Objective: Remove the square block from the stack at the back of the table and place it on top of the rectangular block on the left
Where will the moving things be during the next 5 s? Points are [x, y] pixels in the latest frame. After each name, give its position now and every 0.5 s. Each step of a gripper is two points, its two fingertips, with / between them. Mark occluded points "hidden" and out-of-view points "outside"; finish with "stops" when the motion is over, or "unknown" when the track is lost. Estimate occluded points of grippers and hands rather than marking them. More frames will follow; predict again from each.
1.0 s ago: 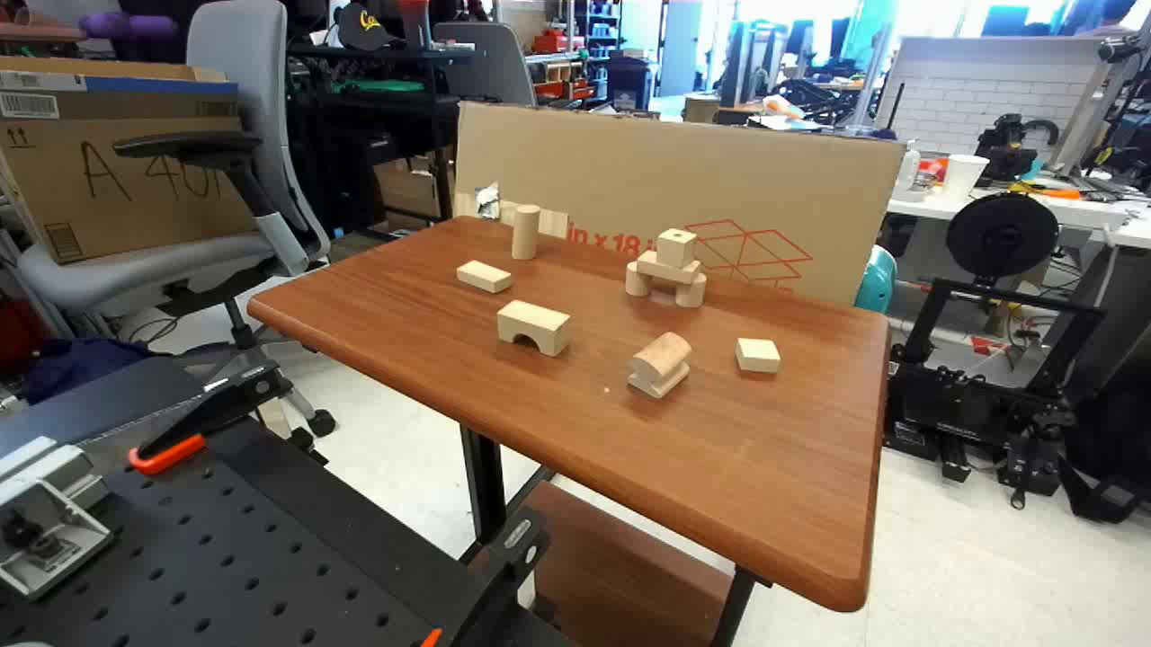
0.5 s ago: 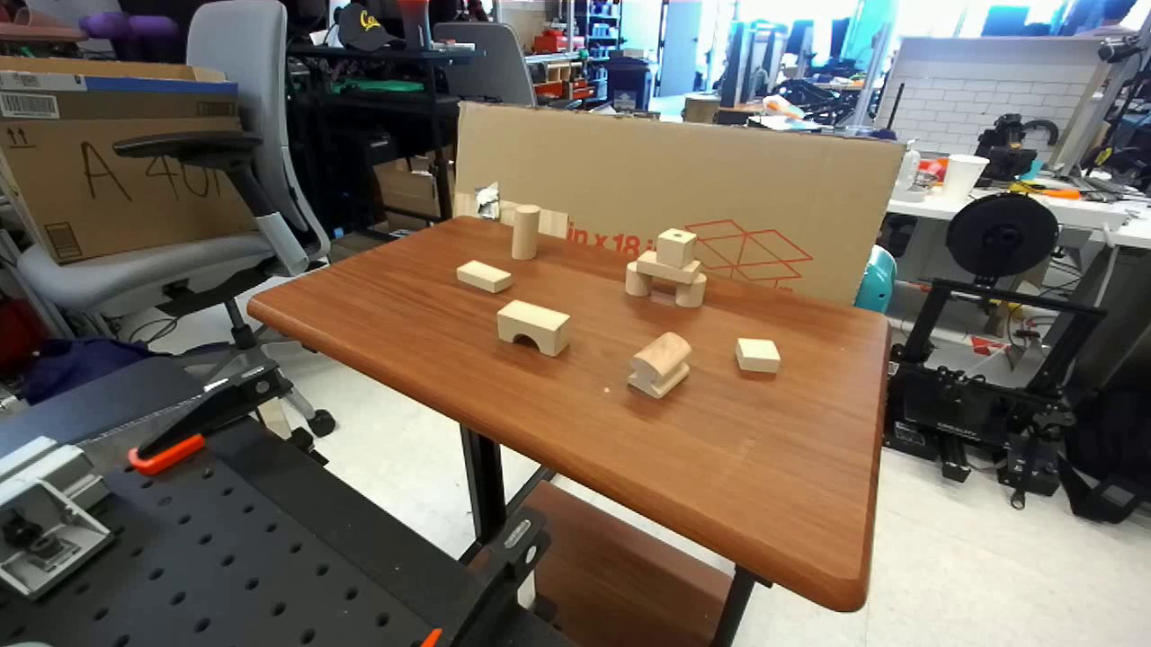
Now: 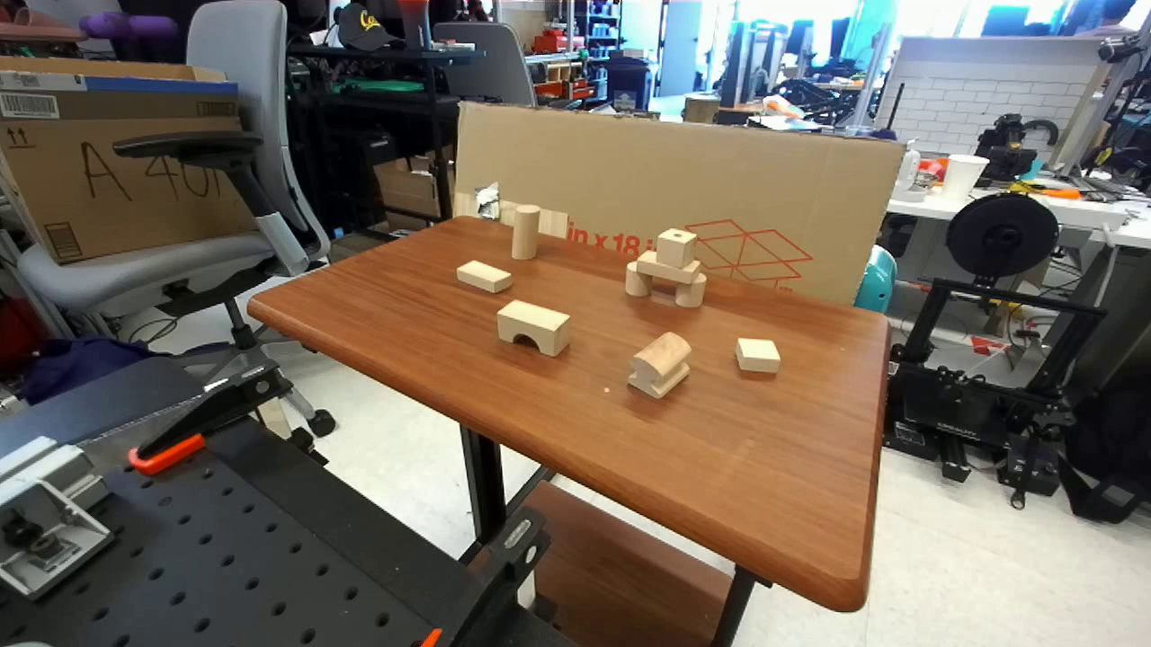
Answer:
wooden cube with a hole: [676, 248] [676, 248] [676, 248] [676, 248] [676, 248] [676, 248] [676, 248] [676, 248] [675, 246] [671, 240] [652, 235]
gripper: outside outside outside outside [675, 26]/[575, 25] [705, 95]/[616, 88] [729, 166]/[643, 155] [726, 219]/[645, 206] [726, 243]/[648, 229] [696, 259]/[662, 253] [673, 236]/[646, 232]

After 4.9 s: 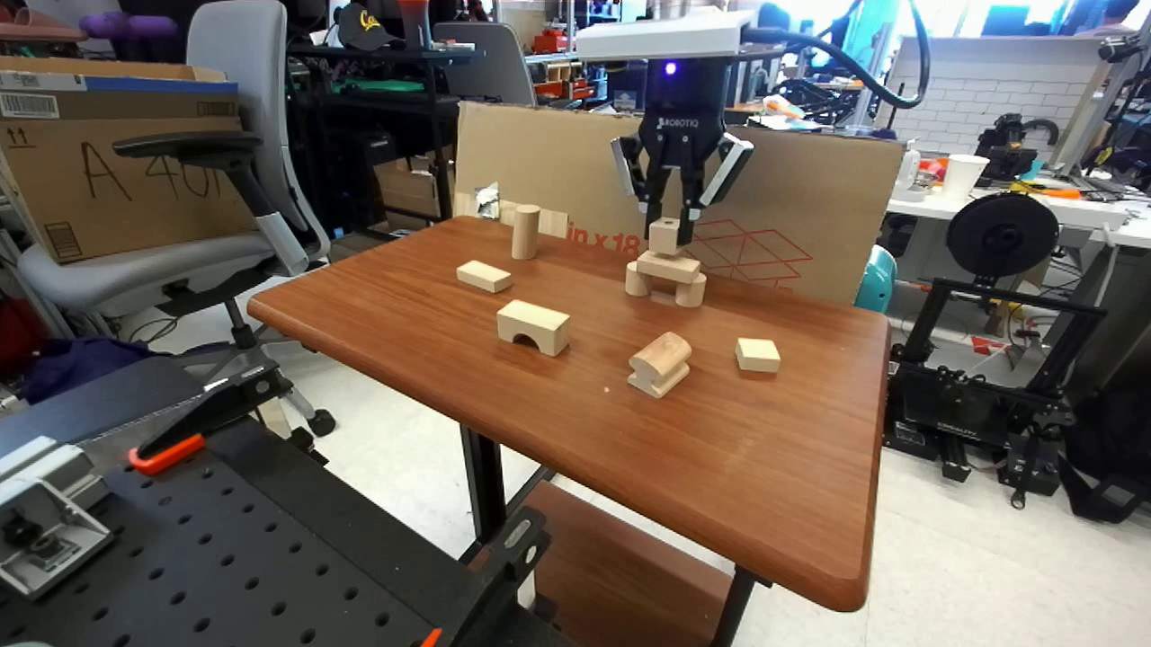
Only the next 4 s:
wooden cube with a hole: [667, 235] [609, 233] [556, 235] [515, 238] [503, 243] [491, 248] [483, 255] stops
gripper: [682, 246]/[655, 242] [623, 229]/[597, 226] [571, 244]/[545, 241] [528, 245]/[503, 242] [512, 248]/[488, 245] [506, 256]/[483, 253] [497, 262]/[475, 257] [494, 267]/[473, 261] [513, 256]/[464, 243]

